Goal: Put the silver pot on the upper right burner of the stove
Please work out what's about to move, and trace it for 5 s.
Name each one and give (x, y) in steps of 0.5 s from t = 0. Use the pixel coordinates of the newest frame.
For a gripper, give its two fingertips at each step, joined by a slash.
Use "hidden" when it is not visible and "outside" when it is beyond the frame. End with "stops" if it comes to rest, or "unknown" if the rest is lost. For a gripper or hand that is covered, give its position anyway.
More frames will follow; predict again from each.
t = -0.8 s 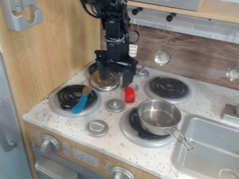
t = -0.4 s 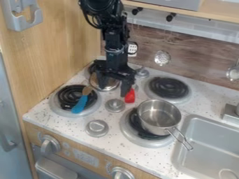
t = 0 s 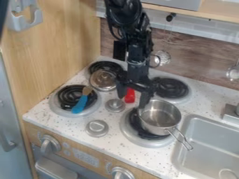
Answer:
silver pot: (160, 118) (163, 120) (165, 122) (168, 108) (175, 98) (178, 92) (179, 85) (177, 81) (174, 84) (172, 86) (171, 86)
black robot gripper: (121, 98)/(141, 108) (130, 106)/(144, 113) (140, 114)/(148, 117) (146, 101)/(151, 103) (152, 94)/(156, 96) (156, 87)/(161, 89) (159, 80)/(163, 82) (156, 78)/(160, 80) (146, 82)/(160, 85) (139, 83)/(159, 87) (138, 78)/(159, 83)

